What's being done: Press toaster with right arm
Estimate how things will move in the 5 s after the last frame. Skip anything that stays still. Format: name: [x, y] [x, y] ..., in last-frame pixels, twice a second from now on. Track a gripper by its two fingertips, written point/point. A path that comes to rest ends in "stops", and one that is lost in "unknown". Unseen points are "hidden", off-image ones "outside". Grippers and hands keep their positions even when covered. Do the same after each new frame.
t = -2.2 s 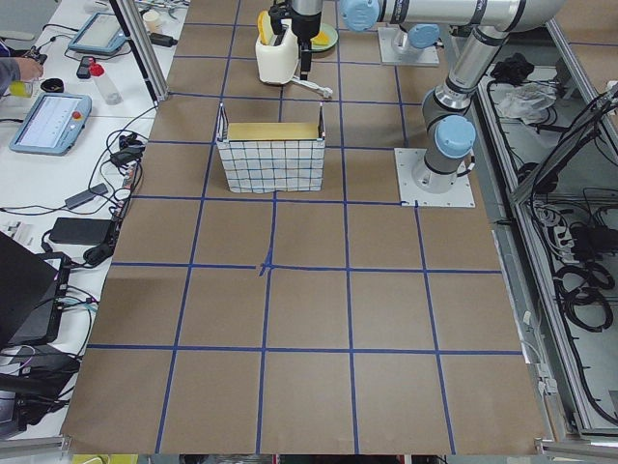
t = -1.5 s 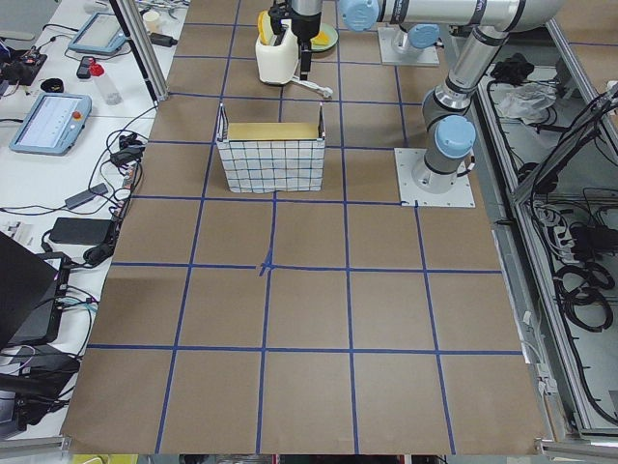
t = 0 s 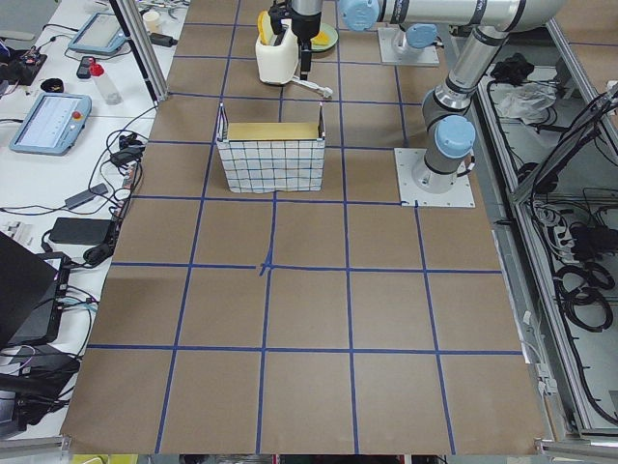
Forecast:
robot's right gripper: outside outside outside outside [279, 6]/[279, 6] [281, 12]/[281, 12] [282, 13]/[282, 13] [284, 15]/[284, 15] stops

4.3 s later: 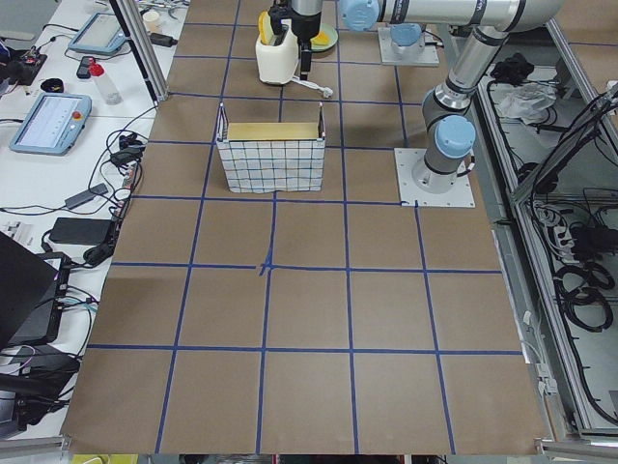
robot's right gripper: [285, 18]/[285, 18] [285, 19]/[285, 19] [286, 22]/[286, 22] [288, 28]/[288, 28] [290, 30]/[290, 30] [289, 29]/[289, 29] [285, 13]/[285, 13] outside outside outside outside

